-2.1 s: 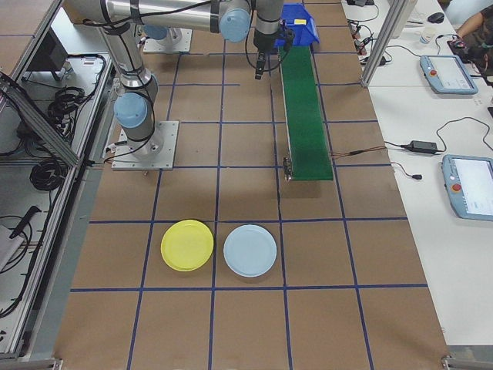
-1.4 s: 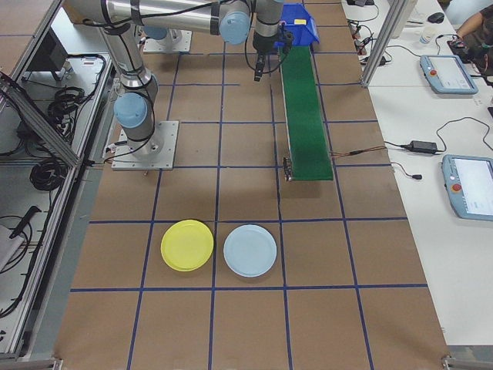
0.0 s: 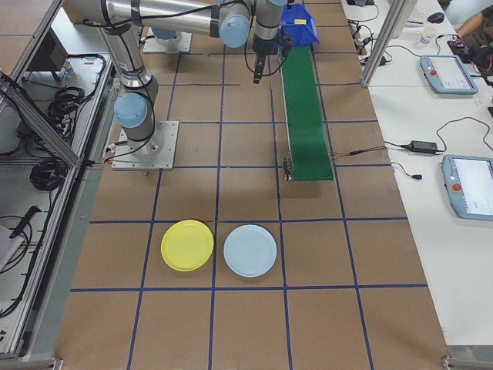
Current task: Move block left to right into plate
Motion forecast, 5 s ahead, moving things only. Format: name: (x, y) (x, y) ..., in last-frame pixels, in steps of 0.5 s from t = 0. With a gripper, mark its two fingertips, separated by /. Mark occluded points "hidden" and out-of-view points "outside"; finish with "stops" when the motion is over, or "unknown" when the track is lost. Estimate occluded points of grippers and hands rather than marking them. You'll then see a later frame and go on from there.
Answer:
yellow block: (300, 27) (300, 27) (300, 27) (300, 27) (300, 27) (300, 25) (300, 23) (299, 26) (298, 38) (297, 50) (296, 59)
robot's left gripper: (288, 1)/(291, 11) (297, 11)/(298, 21) (300, 20)/(300, 29) (302, 28)/(302, 34) (303, 24)/(303, 30) (306, 4)/(306, 11) (302, 21)/(302, 28) (298, 43)/(298, 52) (297, 42)/(297, 53) (299, 26)/(298, 36) (295, 9)/(297, 19)

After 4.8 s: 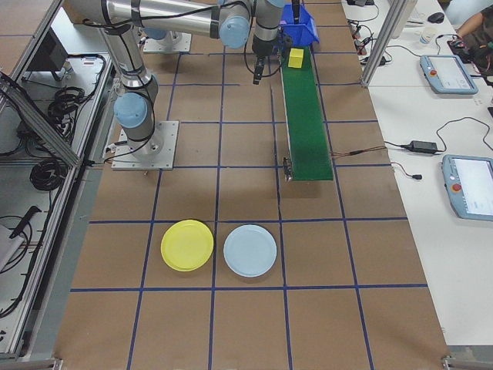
yellow block: (296, 58) (296, 61) (297, 64) (297, 70) (298, 76) (299, 82) (299, 87) (301, 90) (303, 93) (305, 95) (298, 130)
purple block: hidden hidden hidden hidden hidden hidden hidden hidden hidden (295, 16) (294, 31)
robot's left gripper: (296, 13)/(297, 24) (291, 4)/(293, 14) (288, 8)/(284, 17) (289, 14)/(278, 21) (288, 20)/(274, 25) (287, 27)/(273, 31) (284, 33)/(278, 35) (289, 24)/(282, 27) (291, 7)/(287, 13) (295, 18)/(294, 23) (298, 38)/(298, 44)
robot's right gripper: (258, 68)/(256, 84) (258, 68)/(256, 84) (263, 67)/(261, 84) (279, 72)/(277, 89) (287, 77)/(285, 94) (298, 78)/(294, 96) (301, 80)/(297, 98) (302, 81)/(298, 98) (300, 94)/(298, 100) (302, 96)/(302, 101) (298, 119)/(300, 124)

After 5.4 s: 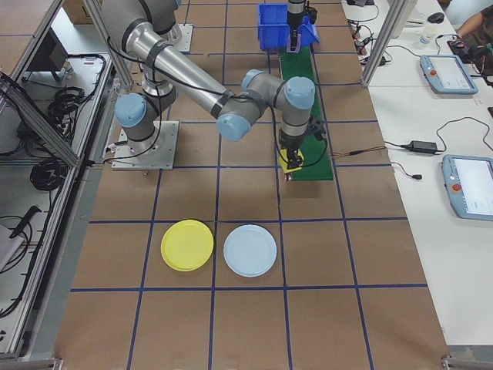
yellow block: (291, 160) (255, 202) (230, 221) (213, 226) (195, 231) (191, 234) stops
purple block: (293, 44) (293, 49) (294, 53) (294, 56) (295, 60) (296, 65) (297, 71) (297, 76) hidden hidden hidden
robot's left gripper: (293, 41)/(294, 52) (293, 41)/(293, 52) (286, 21)/(286, 31) outside/(268, 4) outside outside outside stops
robot's right gripper: (285, 160)/(288, 167) (247, 208)/(249, 216) (219, 221)/(220, 229) (201, 224)/(202, 232) (188, 225)/(187, 238) (186, 226)/(185, 247) (190, 223)/(189, 249) (210, 213)/(209, 239) (255, 173)/(256, 195) (285, 130)/(286, 150) (299, 112)/(296, 131)

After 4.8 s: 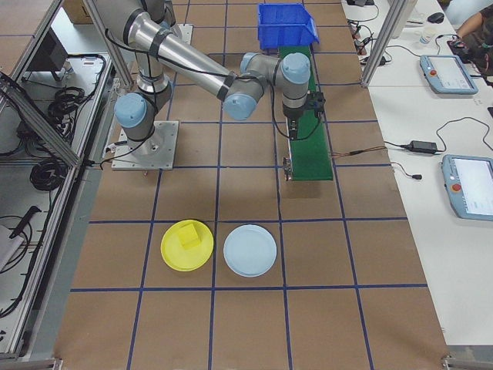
purple block: hidden hidden (300, 101) (301, 107) (302, 112) (304, 116) (306, 118) (301, 133) (285, 171) (269, 206) (259, 224)
robot's right gripper: (295, 116)/(294, 136) (306, 108)/(302, 127) (308, 102)/(301, 119) (307, 102)/(300, 119) (307, 103)/(300, 120) (308, 106)/(302, 122) (305, 117)/(304, 126) (306, 125)/(308, 134) (289, 169)/(293, 180) (264, 205)/(268, 217) (247, 227)/(250, 240)

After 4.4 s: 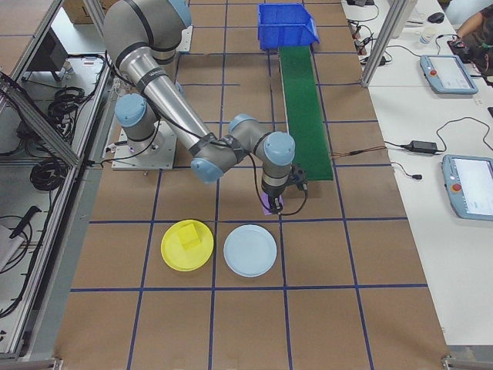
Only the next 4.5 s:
purple block: (271, 203) (260, 221) (249, 239) (244, 248) stops
robot's right gripper: (267, 200)/(271, 212) (249, 224)/(252, 237) (242, 235)/(247, 257) (243, 236)/(250, 259) (263, 195)/(268, 218) (280, 121)/(283, 140) (274, 69)/(274, 85) (266, 48)/(266, 64) (267, 49)/(266, 65) (269, 61)/(268, 77)

